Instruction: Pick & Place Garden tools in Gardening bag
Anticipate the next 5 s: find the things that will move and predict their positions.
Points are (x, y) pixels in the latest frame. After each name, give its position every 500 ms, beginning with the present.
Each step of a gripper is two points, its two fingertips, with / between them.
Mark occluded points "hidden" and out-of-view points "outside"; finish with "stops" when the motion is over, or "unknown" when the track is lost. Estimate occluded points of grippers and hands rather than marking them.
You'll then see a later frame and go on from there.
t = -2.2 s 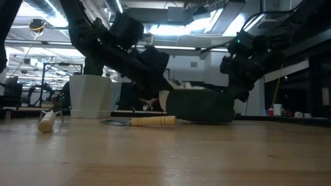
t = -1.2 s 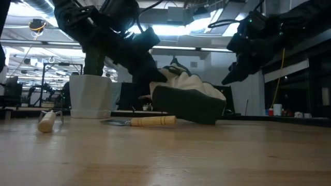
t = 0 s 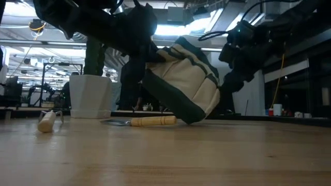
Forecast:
beige and green gardening bag: (182, 81) (182, 82) (182, 83) (183, 85) (186, 89) (189, 92) (191, 95) stops
robot's left gripper: (165, 58)/(165, 58) (163, 57)/(163, 57) (161, 57)/(161, 58) (156, 32)/(160, 35) (145, 37)/(147, 30) (150, 53)/(153, 48) (149, 57)/(151, 51) (139, 72)/(139, 68) (144, 87)/(142, 86) (149, 107)/(146, 109) (147, 125)/(146, 128)
robot's right gripper: (222, 88)/(218, 97) (210, 81)/(204, 87) (207, 82)/(206, 83) (214, 85)/(213, 85) (218, 84)/(217, 84) (217, 85)/(216, 83) (217, 86)/(214, 83) (217, 81)/(211, 79) (223, 55)/(213, 58) (235, 45)/(221, 50) (233, 44)/(219, 49)

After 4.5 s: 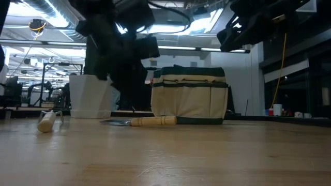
wooden-handled trowel: (140, 121) (142, 122) (152, 94) (175, 49) (192, 36) (196, 50) hidden hidden hidden hidden hidden
robot's left gripper: (149, 107)/(146, 109) (147, 125)/(146, 128) (160, 102)/(161, 102) (185, 28)/(188, 27) (197, 32)/(199, 31) (201, 45)/(203, 45) (196, 59)/(198, 60) (190, 64)/(193, 65) (189, 43)/(194, 44) (169, 28)/(173, 23) (133, 45)/(140, 34)
robot's right gripper: (235, 45)/(221, 50) (233, 44)/(219, 49) (233, 44)/(220, 50) (232, 43)/(220, 49) (230, 42)/(218, 47) (230, 42)/(218, 47) (230, 44)/(218, 49) (225, 51)/(215, 54) stops

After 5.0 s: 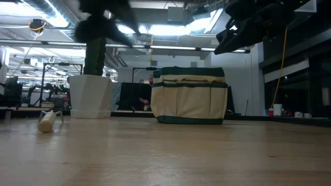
wooden-handled hand rake: (49, 121) (49, 121) (48, 121) (45, 121) (42, 121) (53, 112) (104, 71) (145, 45) (179, 31) (189, 27) (190, 25)
robot's left gripper: (133, 45)/(140, 34) (48, 73)/(62, 68) (30, 93)/(48, 92) (32, 125)/(50, 125) (36, 130)/(45, 131) (67, 118)/(72, 119) (114, 79)/(118, 78) (155, 38)/(158, 36) (180, 35)/(182, 33) (192, 35)/(193, 34) (193, 29)/(194, 27)

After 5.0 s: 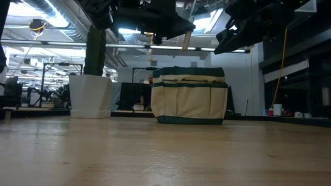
wooden-handled hand rake: (190, 25) (194, 44) (189, 54) hidden hidden hidden hidden hidden hidden hidden hidden
robot's left gripper: (193, 29)/(194, 27) (197, 44)/(199, 43) (191, 62)/(193, 61) (184, 62)/(186, 61) (183, 60)/(187, 59) (179, 38)/(183, 33) (143, 18)/(148, 2) (57, 6)/outside outside outside outside

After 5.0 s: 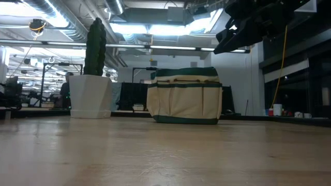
green spray bottle: hidden hidden hidden (19, 89) (61, 58) (103, 27) (136, 22) (174, 20) (183, 29) (185, 39) (186, 48)
robot's left gripper: outside outside outside outside (57, 76)/(60, 78) (105, 38)/(111, 39) (131, 36)/(136, 40) (174, 37)/(176, 39) (194, 41)/(195, 41) (194, 51)/(195, 48) (183, 63)/(186, 62)

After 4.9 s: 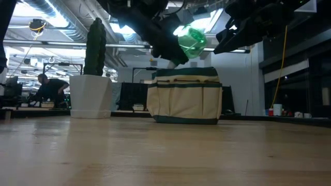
green spray bottle: (186, 48) (186, 50) (187, 53) (192, 63) (192, 64) (192, 65) (192, 65) (192, 65) (192, 65) (192, 65) (186, 75)
robot's left gripper: (185, 62)/(188, 60) (182, 64)/(185, 63) (182, 66)/(185, 67) (182, 69)/(183, 71) (172, 66)/(174, 67) (167, 65)/(169, 64) (171, 57)/(173, 56) (173, 55)/(175, 55) (181, 47)/(184, 46) (193, 34)/(195, 33) (189, 57)/(191, 57)

